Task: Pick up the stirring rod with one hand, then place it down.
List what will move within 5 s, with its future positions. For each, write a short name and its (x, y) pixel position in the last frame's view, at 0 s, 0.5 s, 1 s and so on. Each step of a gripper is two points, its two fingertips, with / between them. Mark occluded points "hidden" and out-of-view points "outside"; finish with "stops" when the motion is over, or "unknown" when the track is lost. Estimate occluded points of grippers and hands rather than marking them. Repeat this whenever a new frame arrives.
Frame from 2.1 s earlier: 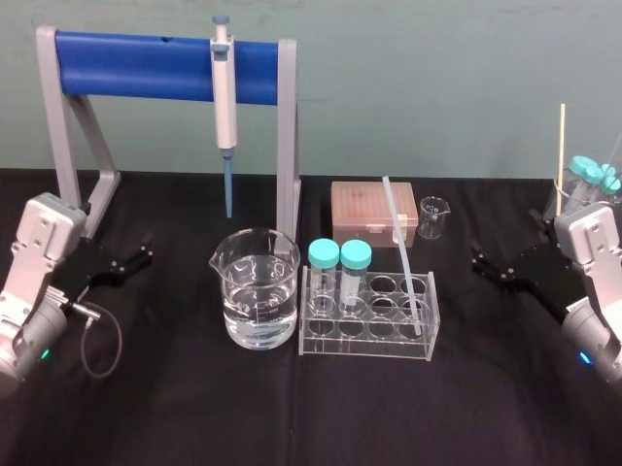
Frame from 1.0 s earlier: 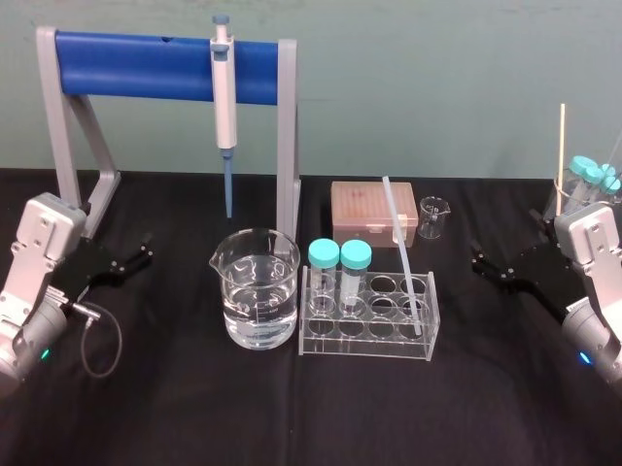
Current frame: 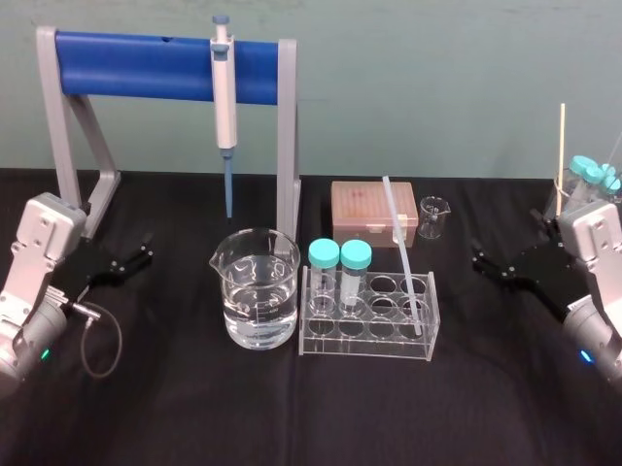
robot's right gripper: (472, 239)/(526, 214) (448, 215)/(499, 197) (407, 237)/(455, 214) (382, 229)/(428, 203) (365, 219)/(411, 195) (365, 219)/(411, 196) (363, 221)/(409, 196) (369, 216)/(402, 199) (381, 212)/(393, 206) (387, 211)/(391, 208) (385, 207)/(390, 205)

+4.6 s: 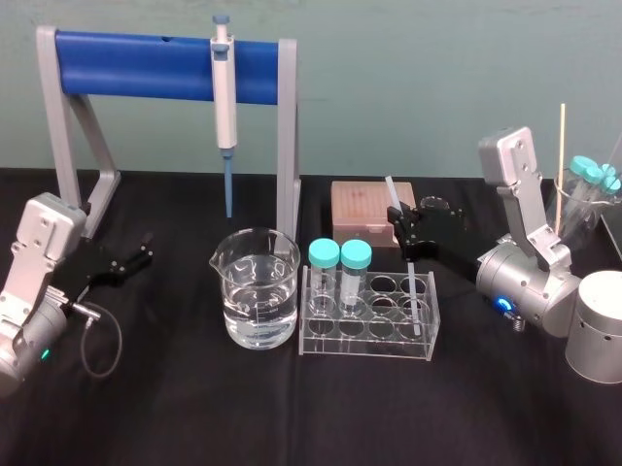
translucent white stirring rod: (408, 254) (407, 249) (405, 245) (407, 239) (414, 233) (434, 196) (455, 159) (474, 132) (486, 146) (485, 149) (481, 149)
robot's right gripper: (387, 210)/(391, 208) (385, 207)/(390, 205) (385, 200)/(390, 198) (388, 199)/(392, 197) (399, 189)/(404, 187) (404, 150)/(408, 148) (438, 97)/(443, 95) (470, 86)/(475, 84) (479, 99)/(485, 97) (477, 100)/(483, 99) (474, 101)/(479, 100)

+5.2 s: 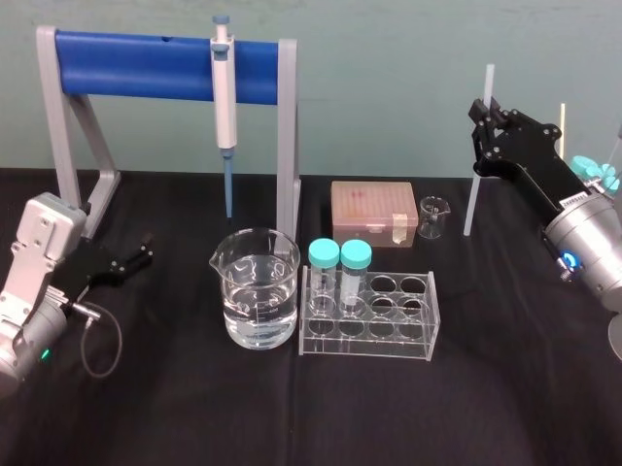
translucent white stirring rod: (480, 149) (479, 150) (478, 150) (477, 153) (469, 154) (457, 156) (424, 188) (415, 204) (417, 210) (420, 217) (415, 221)
robot's right gripper: (472, 102)/(478, 100) (471, 103)/(477, 101) (470, 102)/(476, 101) (469, 104)/(474, 103) (464, 107)/(470, 105) (439, 111)/(444, 109) (396, 146)/(401, 143) (404, 162)/(409, 159) (404, 167)/(408, 164) (408, 174)/(412, 171) (402, 180)/(406, 177)

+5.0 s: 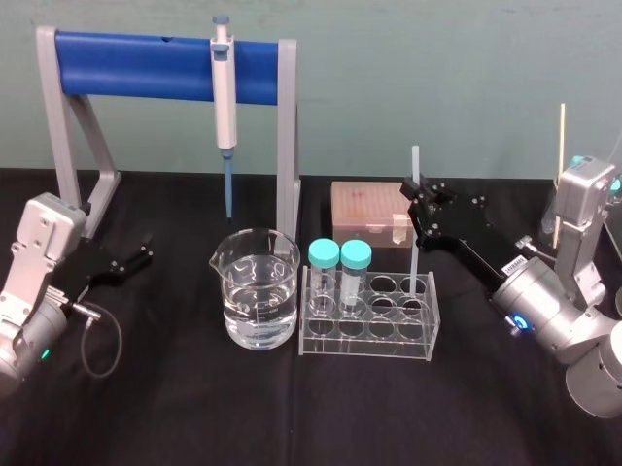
translucent white stirring rod: (415, 221) (411, 230) (410, 237) (409, 245) (408, 246) (401, 247) (396, 256) stops
robot's right gripper: (402, 180)/(406, 177) (396, 188)/(401, 186) (395, 198)/(399, 196) (394, 205)/(398, 203) (394, 204)/(399, 201) (381, 207)/(406, 194) (372, 212)/(416, 189) (383, 204)/(429, 182) (440, 212)/(493, 200) (449, 226)/(503, 218) (448, 225)/(502, 216)

